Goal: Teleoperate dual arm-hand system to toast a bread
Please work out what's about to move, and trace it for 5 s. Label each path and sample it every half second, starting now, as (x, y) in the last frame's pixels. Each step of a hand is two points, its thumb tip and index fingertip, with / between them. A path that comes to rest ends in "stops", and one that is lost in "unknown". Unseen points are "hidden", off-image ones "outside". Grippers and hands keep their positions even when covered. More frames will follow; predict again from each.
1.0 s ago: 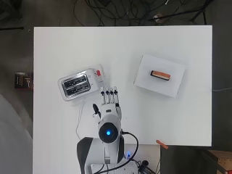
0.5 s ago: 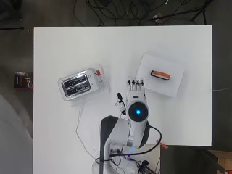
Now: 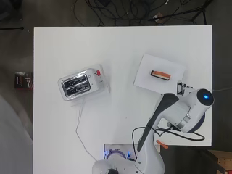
slice of bread: (161, 75) (161, 75) hidden hidden hidden (161, 76) (144, 76) (115, 73) (70, 79) (63, 79) (65, 78)
five-fingered robot hand: (170, 96)/(178, 84) (146, 80)/(156, 64) (154, 80)/(162, 69) (155, 81)/(163, 69) (157, 82)/(165, 68) (158, 83)/(167, 67) (145, 82)/(150, 71) (118, 76)/(120, 70) (75, 82)/(71, 74) (69, 82)/(64, 73) (71, 83)/(62, 69)

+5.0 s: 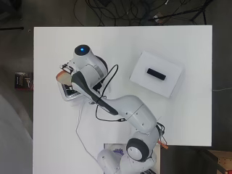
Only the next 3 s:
slice of bread: (65, 78) (66, 80) (75, 82) (76, 81) stops
five-fingered robot hand: (71, 83)/(62, 69) (72, 86)/(66, 71) (79, 88)/(76, 71) (86, 80)/(85, 65) (93, 72)/(95, 60) (98, 74)/(102, 62) (86, 76)/(91, 60)

